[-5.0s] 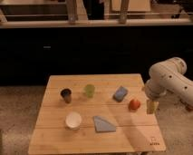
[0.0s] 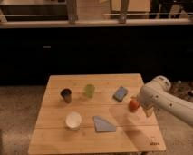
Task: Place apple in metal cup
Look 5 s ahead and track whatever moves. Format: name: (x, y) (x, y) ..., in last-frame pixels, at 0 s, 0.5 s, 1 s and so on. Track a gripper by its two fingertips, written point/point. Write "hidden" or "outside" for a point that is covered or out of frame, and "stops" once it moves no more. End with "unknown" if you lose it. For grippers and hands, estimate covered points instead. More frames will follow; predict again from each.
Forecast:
robot's right gripper: (147, 114)/(132, 97) (147, 113)/(132, 96) (147, 112)/(132, 96) (148, 110)/(133, 95) (148, 109)/(134, 96) (149, 107)/(134, 94) (143, 106)/(128, 92) (141, 109)/(126, 95) (143, 109)/(128, 96) (143, 110)/(128, 96) (140, 109)/(132, 102)

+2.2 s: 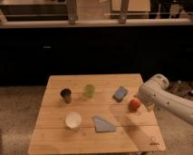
red apple: (135, 105) (134, 105) (134, 105) (135, 106) (136, 106) (136, 107) (136, 106) (135, 104) (134, 102) (133, 99) (132, 97)
robot's right gripper: (149, 109)/(134, 95) (146, 107)/(131, 92) (142, 107)/(126, 92) (142, 110)/(127, 96) (144, 109)/(129, 96) (142, 110)/(130, 99) (139, 108)/(134, 103) (137, 102)/(136, 101) (135, 99)/(133, 98) (135, 98)/(132, 95) (135, 96)/(131, 93)

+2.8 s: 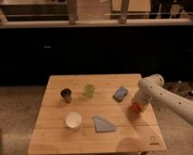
red apple: (137, 107) (135, 105) (134, 103) (133, 100) (132, 98) (131, 95) (130, 93) (129, 91) (128, 88) (127, 86) (125, 84)
robot's right gripper: (140, 109)/(132, 102) (136, 104)/(135, 103) (135, 101)/(133, 100) (135, 98)/(132, 96) (136, 97)/(131, 94) (135, 95)/(131, 92) (135, 94)/(130, 90) (135, 91)/(130, 88) (132, 87)/(129, 86) (128, 85)/(127, 84) (125, 83)/(124, 82)

